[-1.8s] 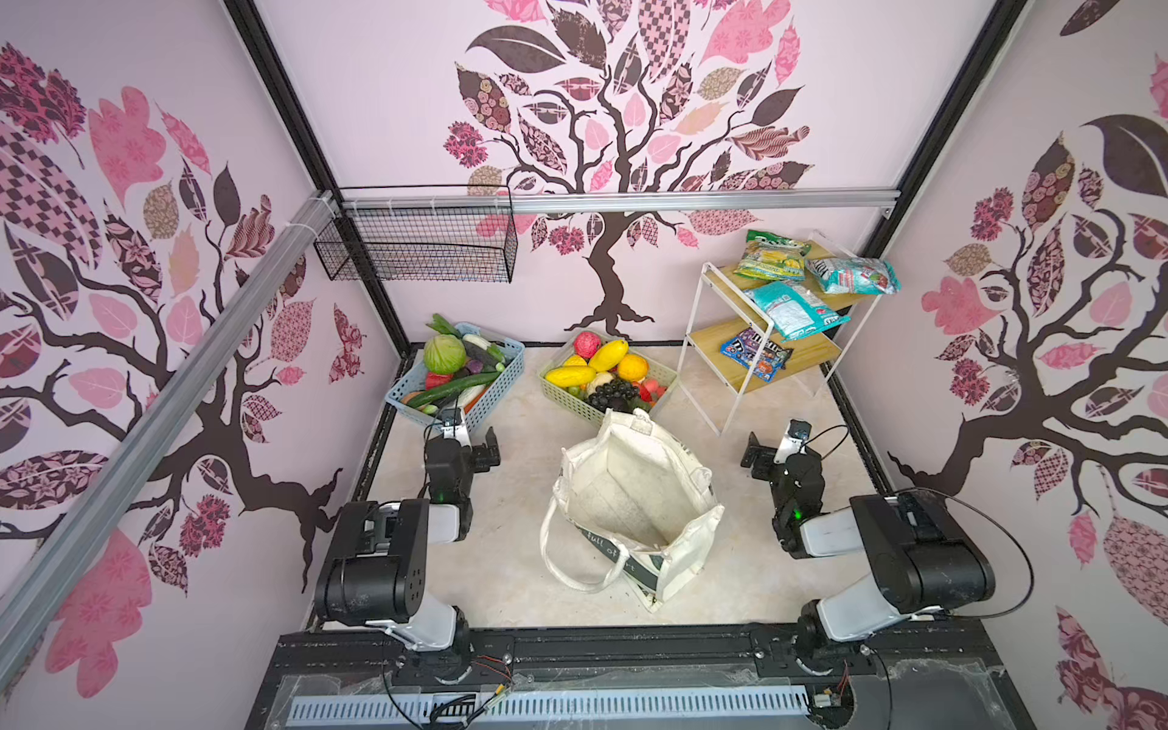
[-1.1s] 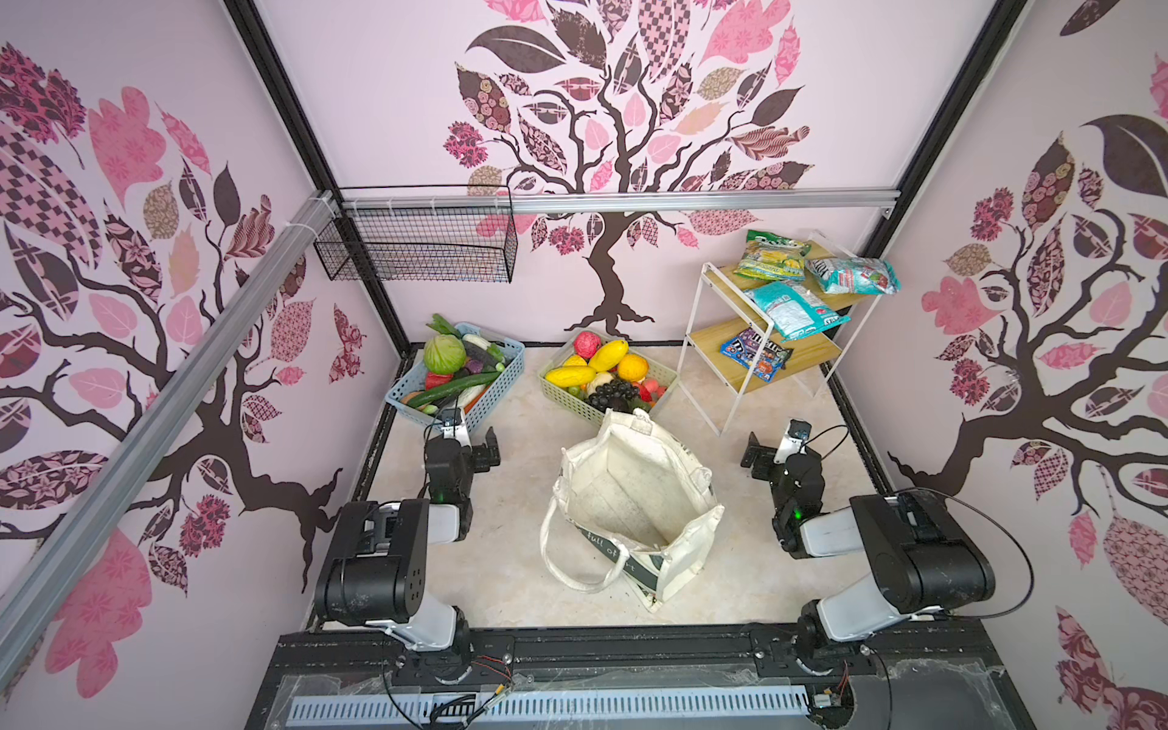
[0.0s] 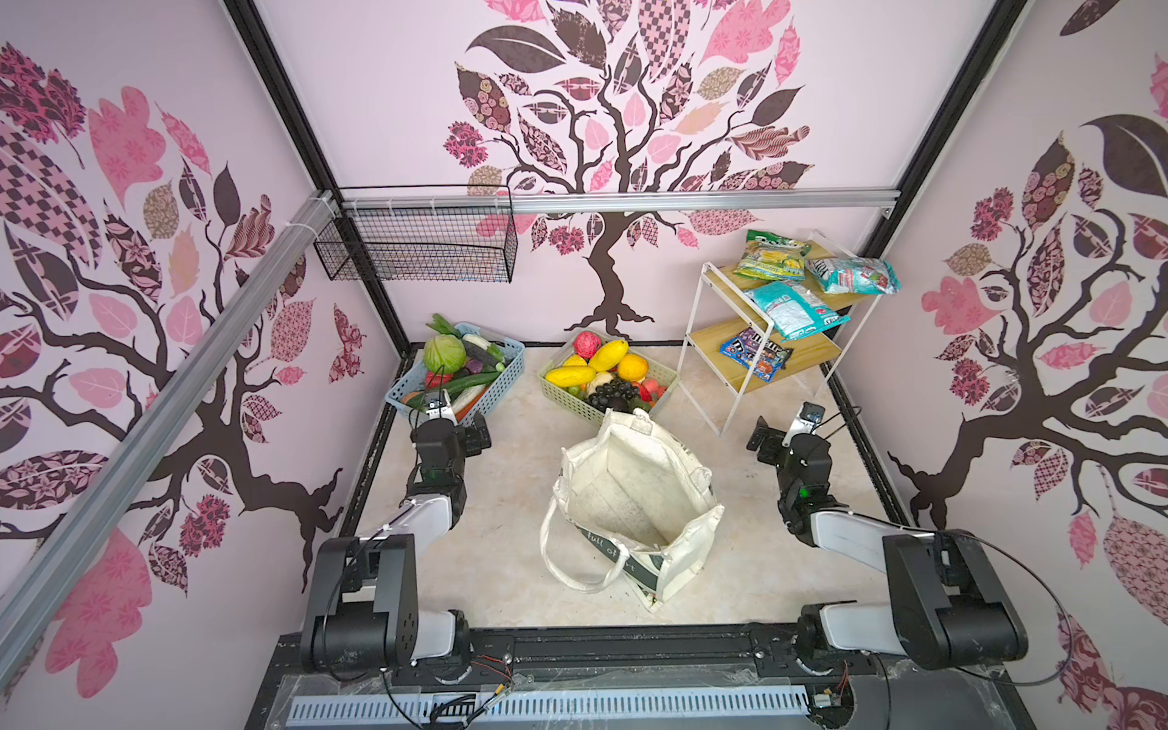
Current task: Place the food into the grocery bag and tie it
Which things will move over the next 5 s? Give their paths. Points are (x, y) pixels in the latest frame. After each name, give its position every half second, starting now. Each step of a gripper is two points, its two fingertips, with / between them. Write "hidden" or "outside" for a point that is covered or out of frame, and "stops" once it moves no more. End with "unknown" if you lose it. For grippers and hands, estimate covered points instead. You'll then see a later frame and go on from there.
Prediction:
cream canvas tote bag: (633, 506) (633, 506) (633, 506) (633, 506) (633, 506) (633, 504) (616, 472) (588, 455) (558, 445) (533, 436) (527, 434)
robot's left gripper: (432, 421)/(475, 412) (440, 413)/(478, 399) (469, 397)/(509, 383) (546, 422)/(589, 430) (570, 432)/(600, 443) (586, 433)/(594, 435) (562, 416)/(562, 416) (495, 414)/(495, 414) (462, 411)/(462, 411) stops
robot's right gripper: (760, 419)/(804, 431) (751, 423)/(791, 438) (732, 442)/(768, 455) (719, 440)/(756, 451) (716, 444)/(752, 454) (715, 447)/(750, 457) (714, 452)/(747, 463) (690, 449)/(722, 454) (649, 449)/(670, 445) (621, 428)/(635, 422) (616, 427)/(627, 421)

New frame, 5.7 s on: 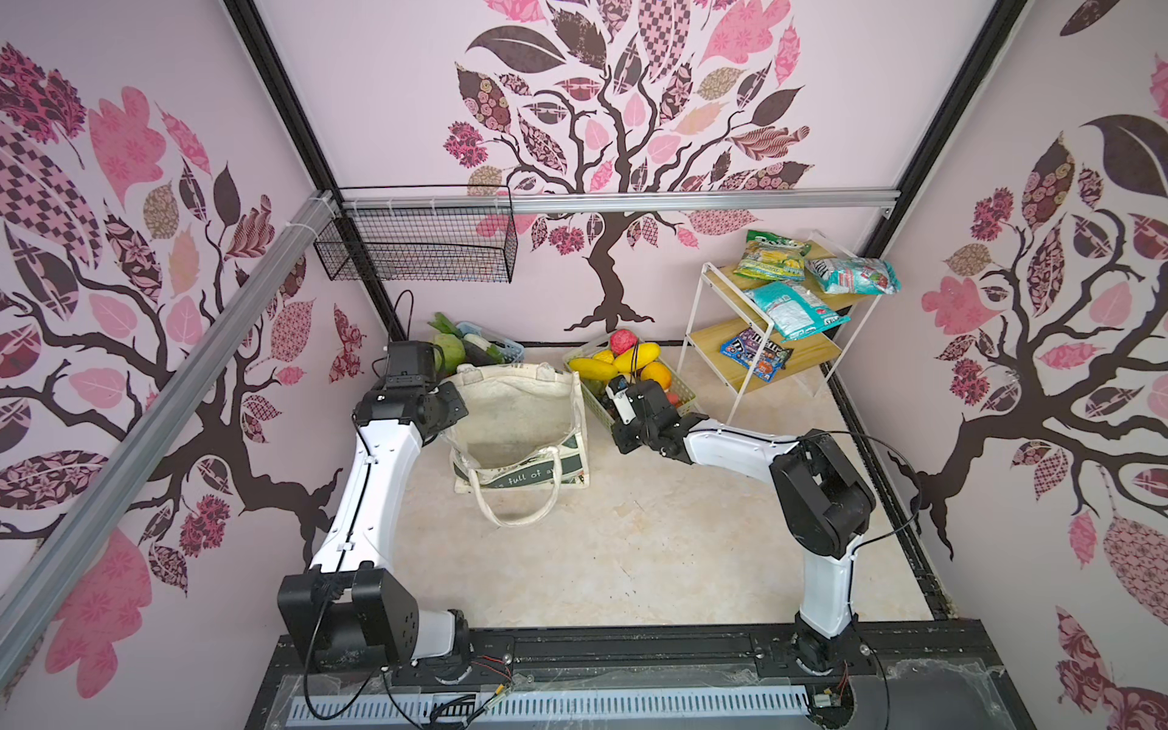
cream canvas tote bag: (518, 433) (523, 431) (533, 430) (543, 429) stops
light green fruit basket: (630, 385) (648, 414) (661, 439) (665, 450) stops
round orange fruit: (655, 376) (672, 403) (689, 429) (699, 434) (699, 423) hidden hidden hidden hidden hidden (663, 400)
dark grape bunch: (620, 396) (635, 426) (647, 451) (653, 461) stops
robot's left gripper: (443, 410)/(443, 410) (452, 411)/(452, 411) (476, 410)/(476, 410) (494, 406)/(494, 406) (498, 406)/(498, 406) (488, 413)/(502, 408) (479, 417)/(500, 409) (475, 418)/(497, 410) (466, 414)/(489, 406) (504, 389)/(528, 385) (588, 406)/(612, 418)
robot's right gripper: (614, 428)/(617, 427) (628, 455)/(631, 454) (641, 487)/(644, 486) (630, 501)/(639, 500) (633, 472)/(654, 469) (683, 447)/(718, 444) (681, 448)/(719, 443) (680, 452)/(714, 446) (681, 450)/(710, 445) (673, 424)/(702, 420) (652, 403)/(679, 399)

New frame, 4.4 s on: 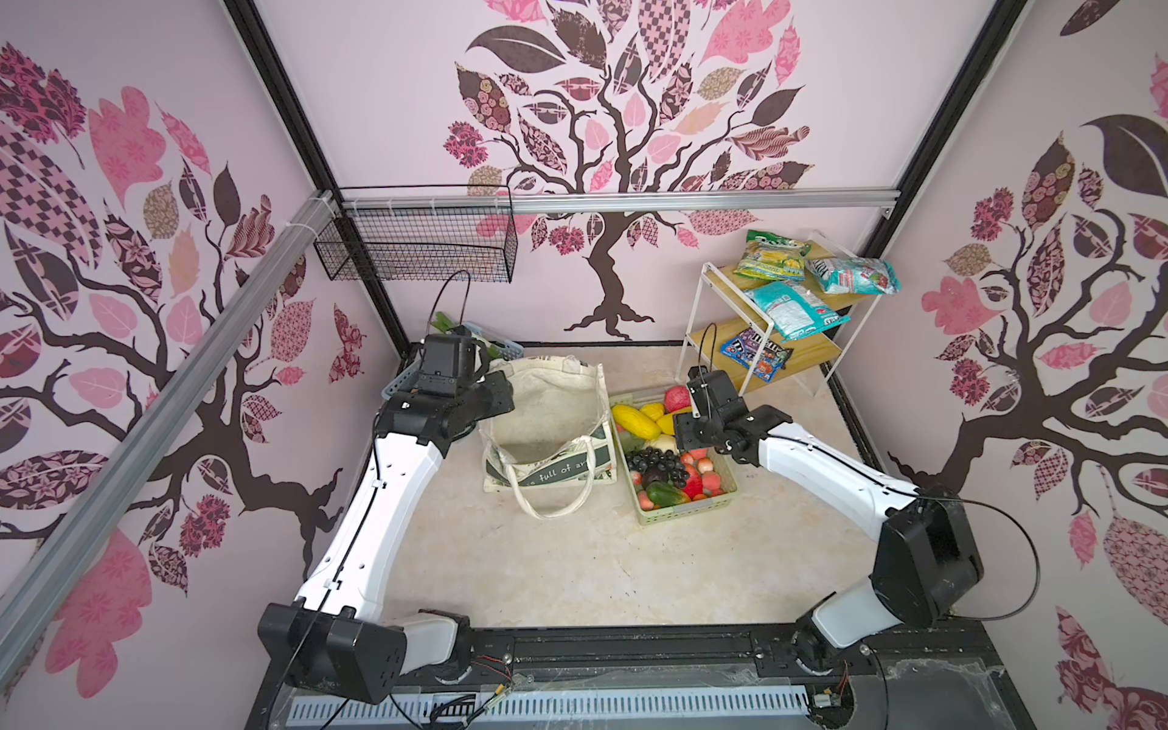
round orange fruit: hidden (666, 401) (652, 396) (642, 395) (637, 393) (635, 387) (636, 385) (637, 383) (636, 382) (629, 380) (618, 373)
robot's left gripper: (484, 393)/(508, 387) (585, 401)/(607, 411) (592, 405)/(625, 426) (597, 403)/(633, 427) (605, 392)/(640, 417) (616, 382)/(648, 408) (622, 380)/(649, 403) (624, 383)/(647, 401) (627, 382)/(649, 399) (619, 379)/(642, 394) (604, 372)/(628, 385)
robot's right gripper: (677, 428)/(706, 424) (654, 404)/(682, 400) (641, 397)/(666, 396) (631, 394)/(653, 395) (625, 391)/(645, 394) (622, 387)/(639, 393) (622, 384)/(639, 391) (622, 384)/(641, 393) (628, 379)/(649, 389) (640, 370)/(664, 381) (647, 373)/(672, 386)

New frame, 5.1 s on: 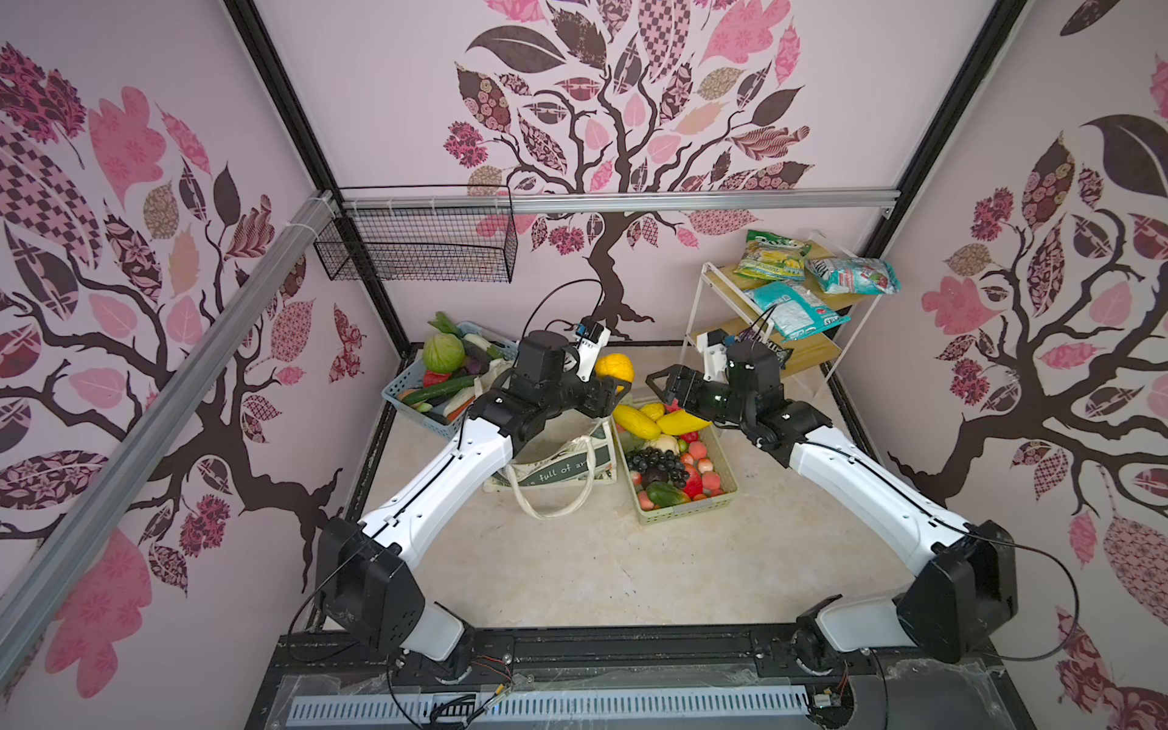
round orange fruit: (615, 370) (604, 370) (590, 367) (572, 374) (559, 386) (552, 399) hidden hidden hidden hidden hidden
robot's left gripper: (599, 370)/(625, 383) (588, 371)/(615, 382) (576, 369)/(604, 378) (552, 377)/(582, 384) (541, 394)/(570, 400) (533, 405)/(563, 409) (535, 422)/(564, 425) (538, 430)/(566, 433) (545, 442)/(572, 444) (554, 452)/(579, 453) (559, 457)/(585, 456)
robot's right gripper: (648, 379)/(673, 391) (661, 401)/(688, 414) (660, 413)/(688, 424) (659, 422)/(686, 433) (655, 426)/(683, 436) stops

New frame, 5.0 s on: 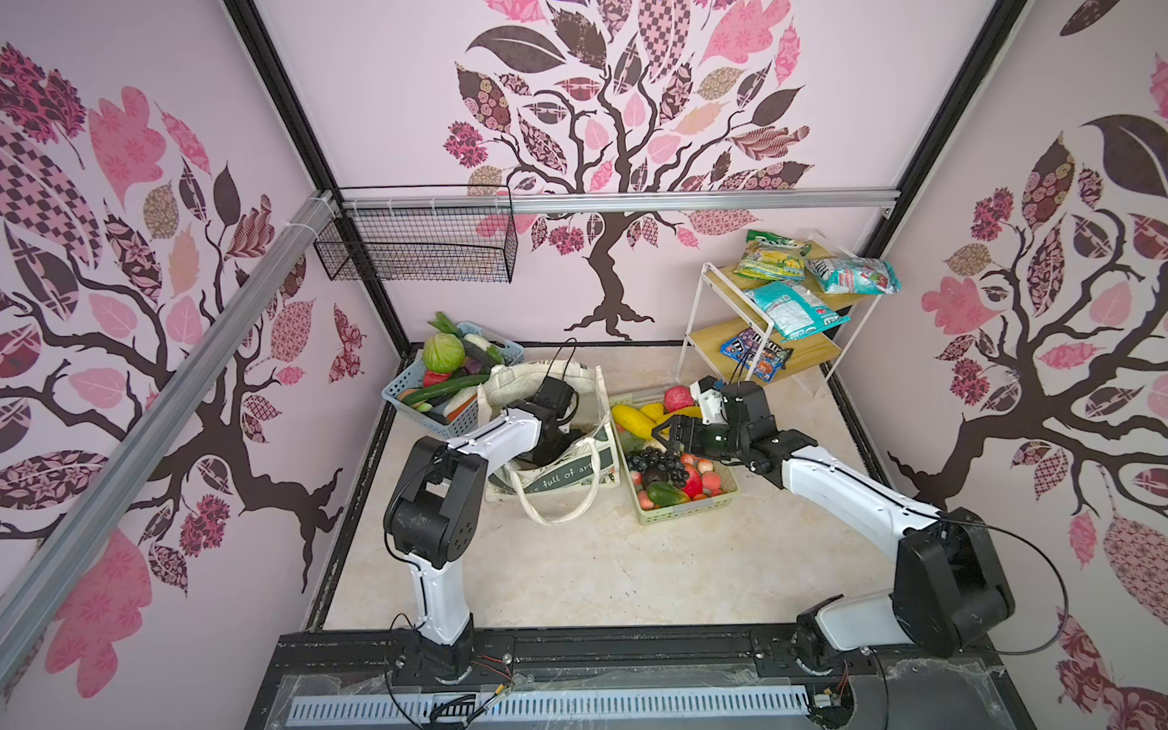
robot's left gripper: (559, 457)/(585, 456) (558, 456)/(591, 454) (554, 449)/(588, 447) (547, 425)/(584, 423) (539, 401)/(578, 399) (529, 392)/(571, 392) (509, 386)/(553, 383) stops
robot's right gripper: (653, 432)/(681, 439) (653, 432)/(681, 439) (654, 433)/(682, 440) (654, 433)/(682, 440) (657, 439)/(685, 444) (653, 439)/(683, 440) (653, 457)/(684, 452) (653, 465)/(684, 458) (650, 473)/(680, 465) (652, 474)/(678, 465) (656, 465)/(671, 460)

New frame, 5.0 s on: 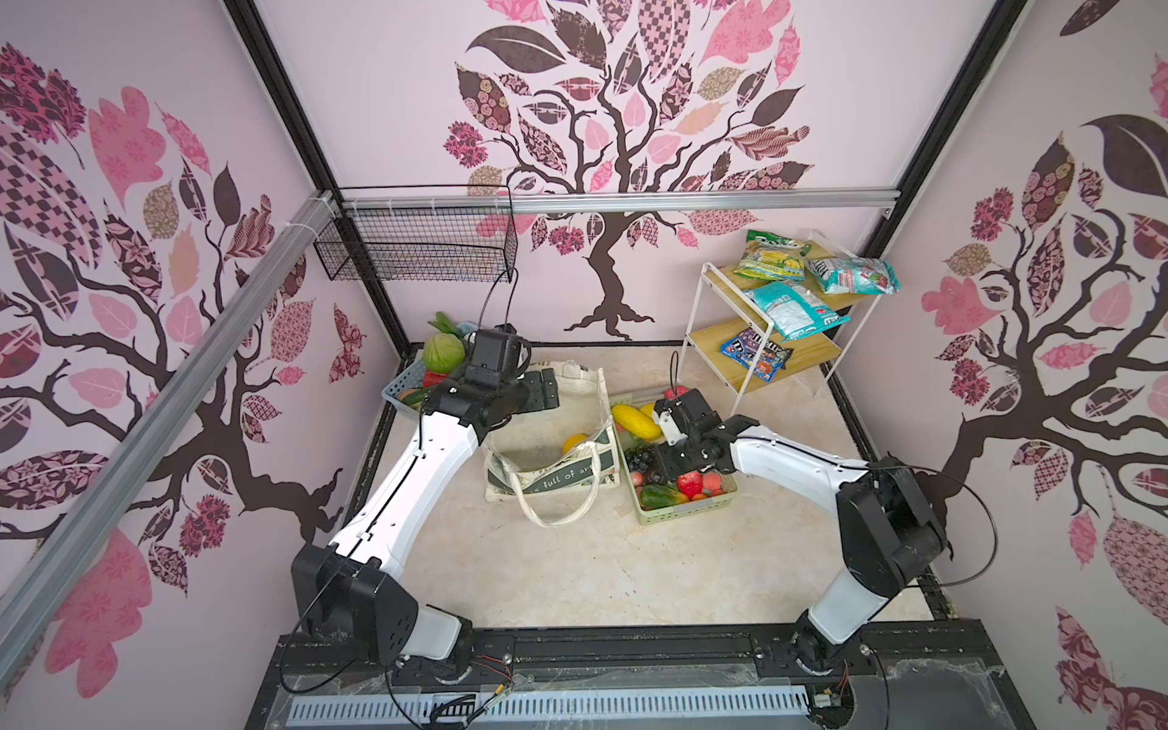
dark grape bunch: (657, 460) (657, 453) (657, 438) (658, 422) (662, 415) (667, 412) (670, 411) (673, 409) (673, 400) stops
robot's left gripper: (509, 390)/(552, 384) (511, 388)/(554, 383) (532, 392)/(575, 393) (577, 399)/(619, 414) (600, 403)/(640, 421) (612, 408)/(650, 427) (618, 411)/(655, 429) (622, 415)/(659, 433) (628, 418)/(665, 433) (635, 418)/(671, 431) (649, 412)/(672, 421)
robot's right gripper: (656, 465)/(671, 460) (659, 456)/(672, 452) (658, 440)/(672, 436) (658, 420)/(672, 417) (661, 414)/(676, 410) (665, 413)/(681, 409) (666, 413)/(682, 409) (670, 410)/(685, 406) (668, 399)/(683, 396) stops

